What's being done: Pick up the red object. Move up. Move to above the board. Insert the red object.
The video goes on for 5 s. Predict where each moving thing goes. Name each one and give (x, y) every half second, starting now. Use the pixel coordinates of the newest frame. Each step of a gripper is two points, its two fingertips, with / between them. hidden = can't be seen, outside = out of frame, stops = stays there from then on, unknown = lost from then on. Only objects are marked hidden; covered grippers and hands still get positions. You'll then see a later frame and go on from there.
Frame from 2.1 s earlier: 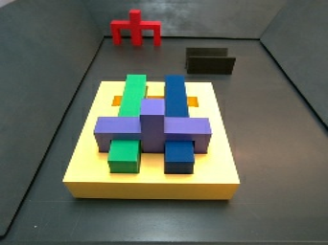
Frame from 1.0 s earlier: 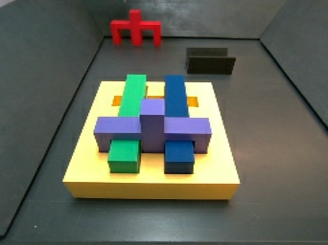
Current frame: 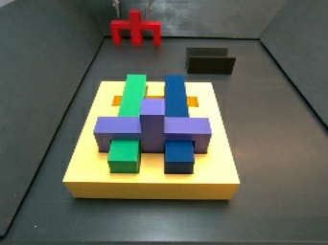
red three-pronged block: (136, 28) (133, 27) (131, 27) (130, 27) (129, 27) hidden hidden hidden hidden (209, 0) (178, 1)
robot gripper: (118, 17)/(147, 19) (126, 19)/(138, 20) (124, 19)/(137, 20) (124, 19)/(137, 21) (122, 19)/(135, 21) outside outside outside outside outside outside

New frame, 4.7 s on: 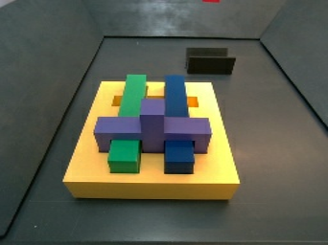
red three-pronged block: (211, 1) (156, 1) (162, 35) (160, 49) (158, 60) (158, 61) (159, 60) (158, 59) (155, 64) (155, 78) (155, 76)
robot gripper: outside outside (150, 18)/(178, 20) (147, 34)/(174, 36) (145, 47)/(170, 49) (146, 49)/(172, 51) (147, 48)/(172, 50) (146, 47)/(171, 48) (143, 54)/(168, 55) (144, 68)/(168, 69) (143, 66)/(167, 68)

